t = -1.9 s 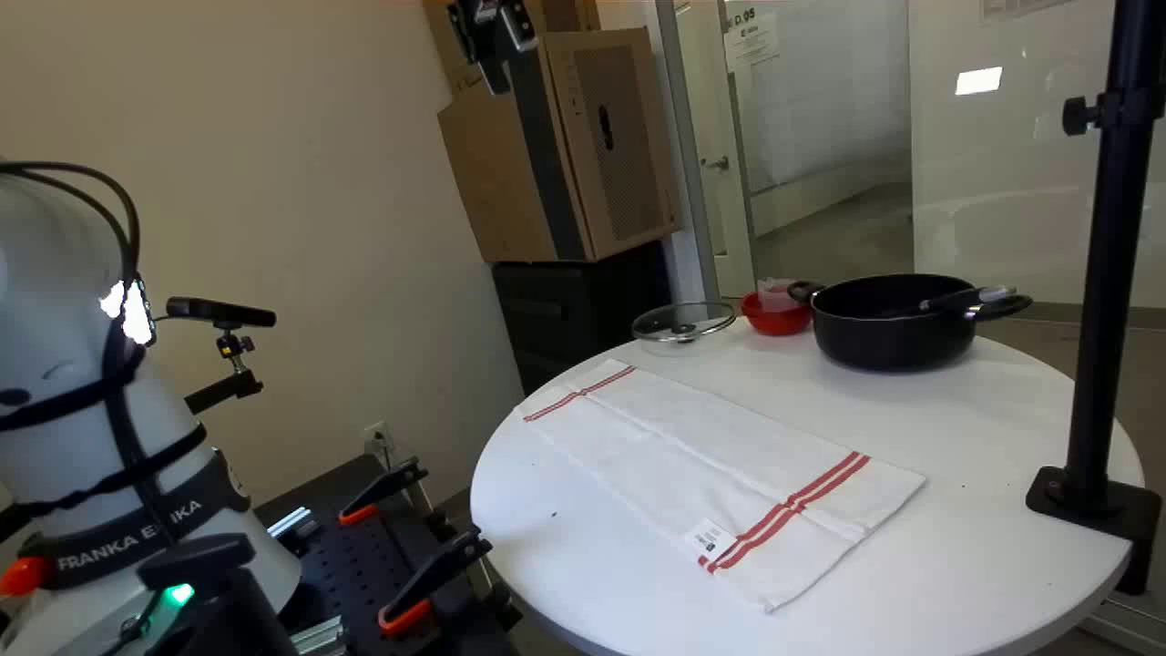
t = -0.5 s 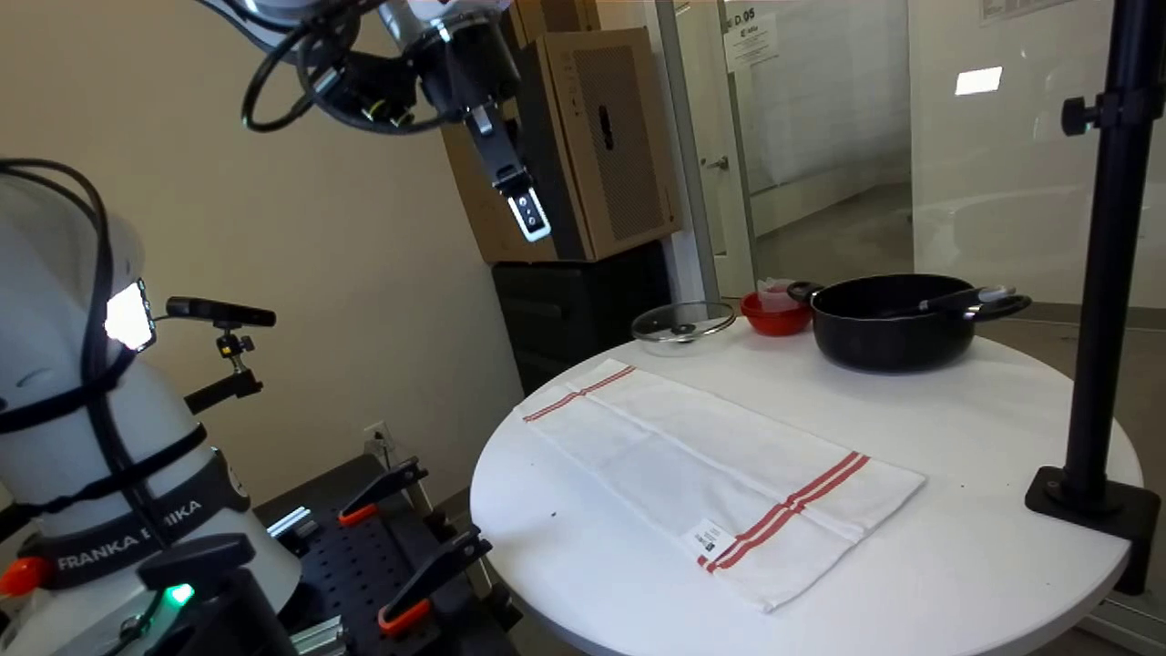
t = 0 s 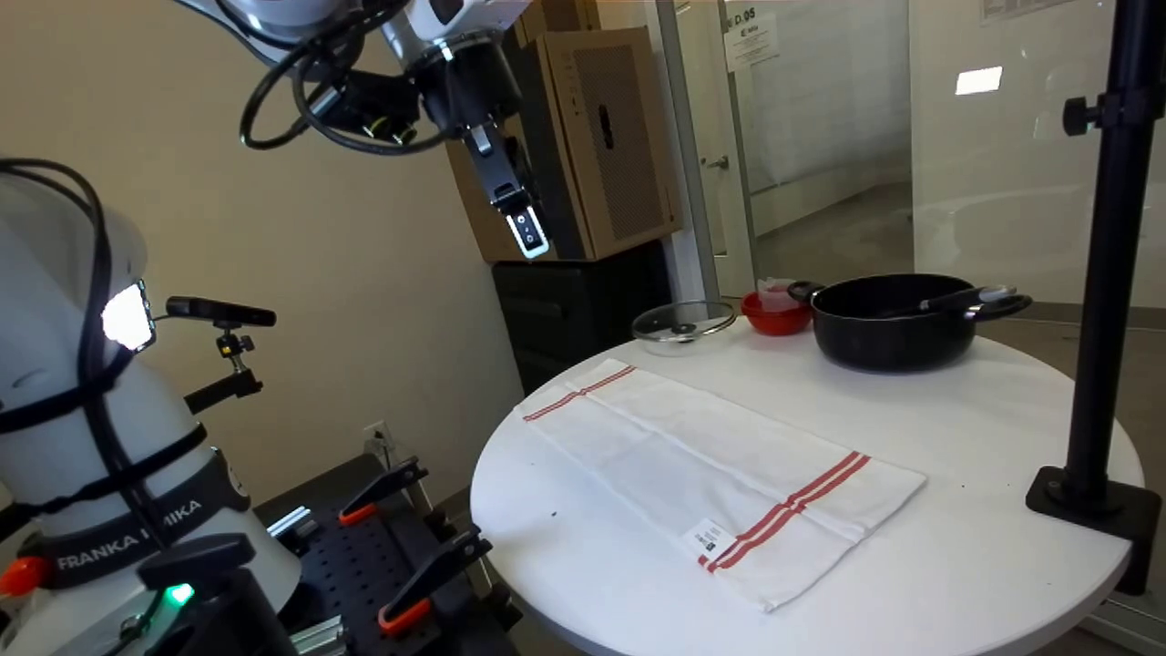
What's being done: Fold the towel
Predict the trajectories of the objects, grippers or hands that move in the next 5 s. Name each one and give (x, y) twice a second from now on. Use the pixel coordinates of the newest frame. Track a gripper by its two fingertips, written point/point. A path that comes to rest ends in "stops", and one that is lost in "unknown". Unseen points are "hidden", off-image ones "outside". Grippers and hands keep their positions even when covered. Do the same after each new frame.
gripper: (547, 252)/(551, 242) (615, 320)/(617, 298) (686, 434)/(685, 400) (676, 450)/(676, 416) (696, 451)/(696, 412) (717, 514)/(719, 468) (718, 516)/(717, 472) (743, 540)/(747, 494) (763, 602)/(767, 550) (785, 595)/(785, 563) (795, 576)/(795, 574)

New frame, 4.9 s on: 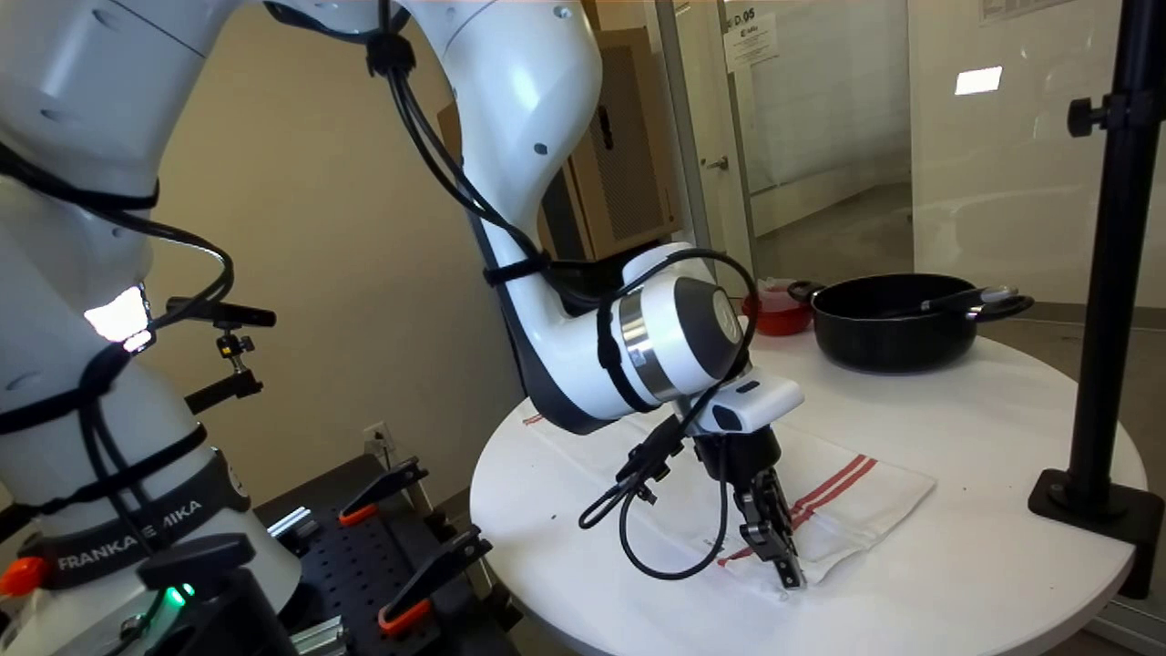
white towel with red stripes: (714, 466) (709, 459) (703, 451) (700, 446) (701, 447) (705, 450) (706, 447) (712, 439) (715, 442) (722, 440) (732, 435)
gripper: (795, 583)/(794, 573) (776, 571)/(776, 570) (767, 495)/(767, 495) (759, 454)/(759, 453) (767, 497)/(767, 496) (779, 507)/(779, 506) (791, 474)/(791, 473) (822, 437)/(822, 437) (824, 451)/(825, 451) (839, 460)/(840, 459) (878, 427)/(878, 426)

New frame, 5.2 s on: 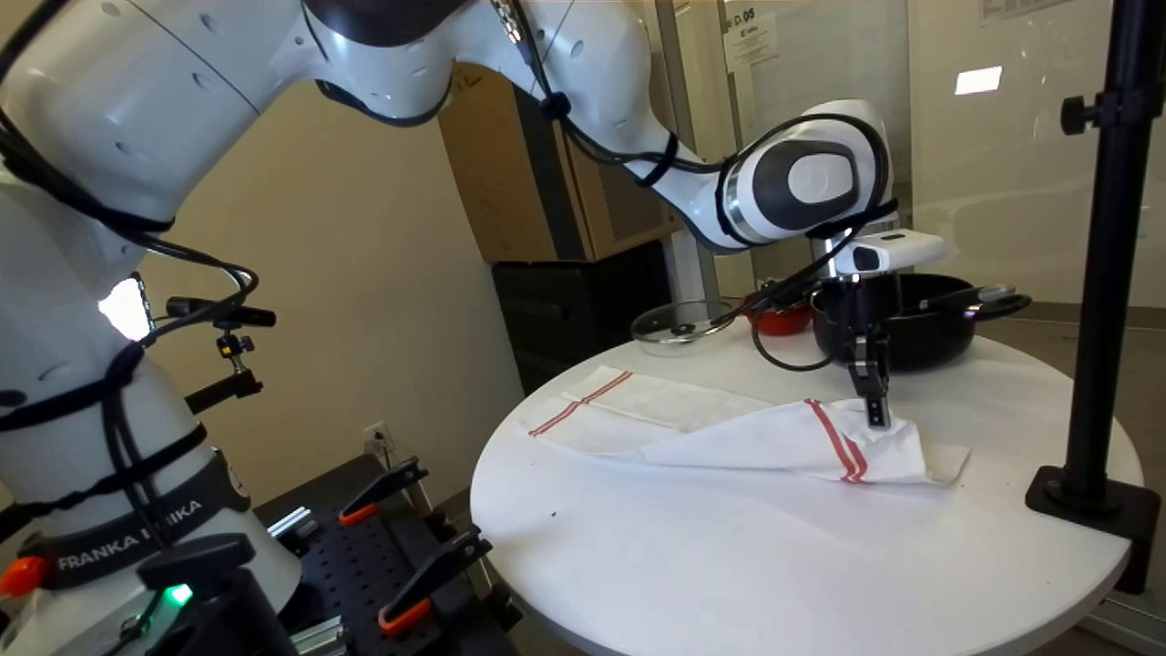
gripper: (881, 428)/(881, 427) (893, 430)/(893, 429) (913, 469)/(913, 468) (914, 467)/(915, 466) (922, 456)/(932, 437) (917, 422)/(933, 387) (901, 393)/(921, 353) (833, 427)/(847, 393) (722, 445)/(726, 418) (647, 444)/(645, 421) (596, 425)/(595, 403)

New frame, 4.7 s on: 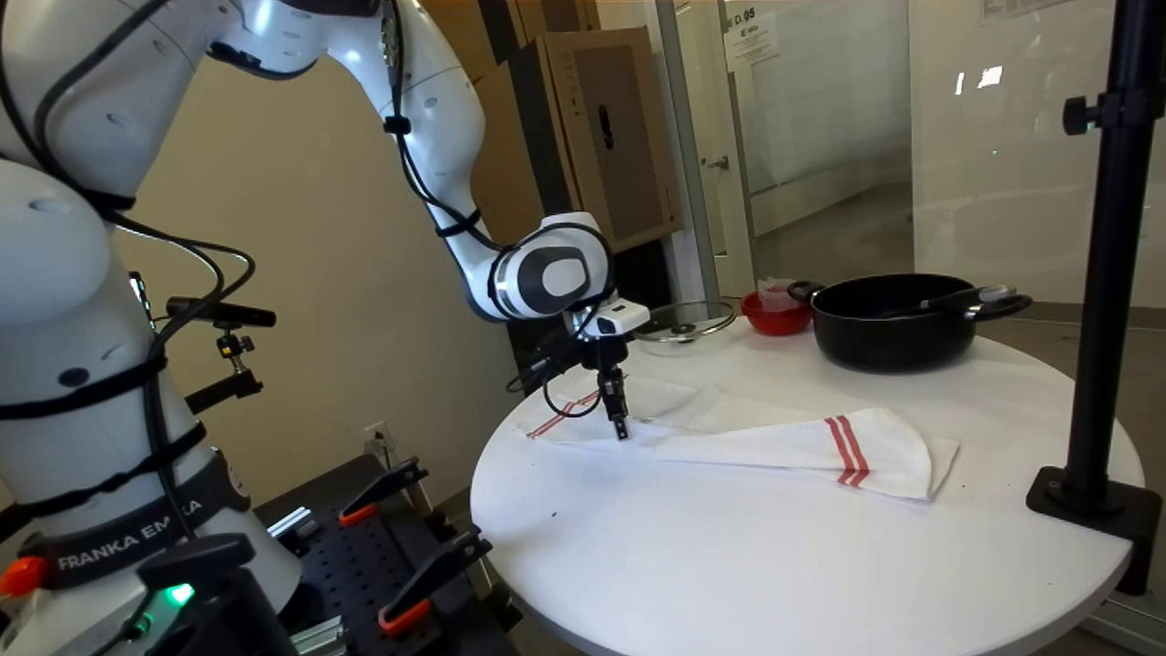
gripper: (626, 437)/(623, 415) (595, 424)/(594, 402) (631, 425)/(643, 397) (621, 405)/(640, 377) (560, 414)/(574, 390) (523, 413)/(535, 391) (504, 430)/(514, 408) (519, 444)/(525, 429) (530, 430)/(531, 427) (556, 391)/(556, 391) (584, 361)/(584, 361)

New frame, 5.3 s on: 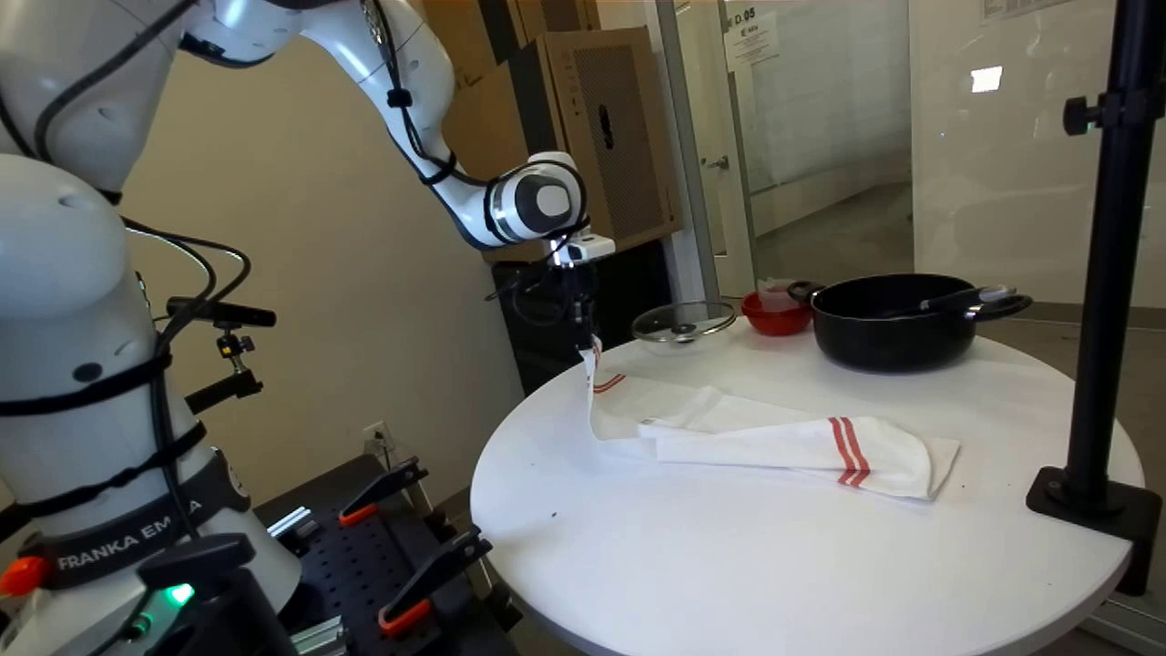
gripper: (595, 357)/(595, 357) (573, 359)/(573, 359) (561, 355)/(561, 355) (600, 344)/(600, 344) (612, 365)/(612, 365) (585, 386)/(585, 386) (571, 353)/(571, 353) (593, 332)/(593, 330) (607, 344)/(605, 329) (612, 357)/(615, 335) (654, 346)/(668, 321)

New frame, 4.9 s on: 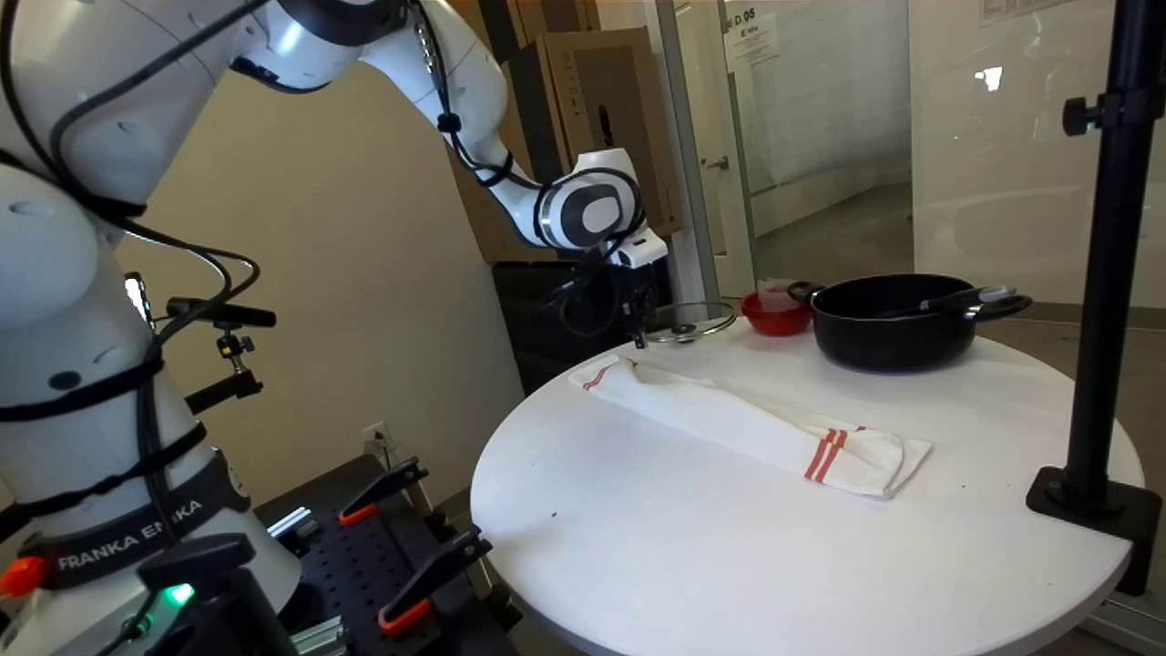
gripper: (642, 347)/(653, 323) (688, 342)/(712, 315) (756, 332)/(796, 300) (778, 338)/(828, 308) (834, 351)/(903, 323) (899, 394)/(987, 376) (898, 392)/(984, 376) (876, 395)/(956, 382) (869, 428)/(950, 422) (875, 470)/(943, 472) (902, 464)/(923, 465)

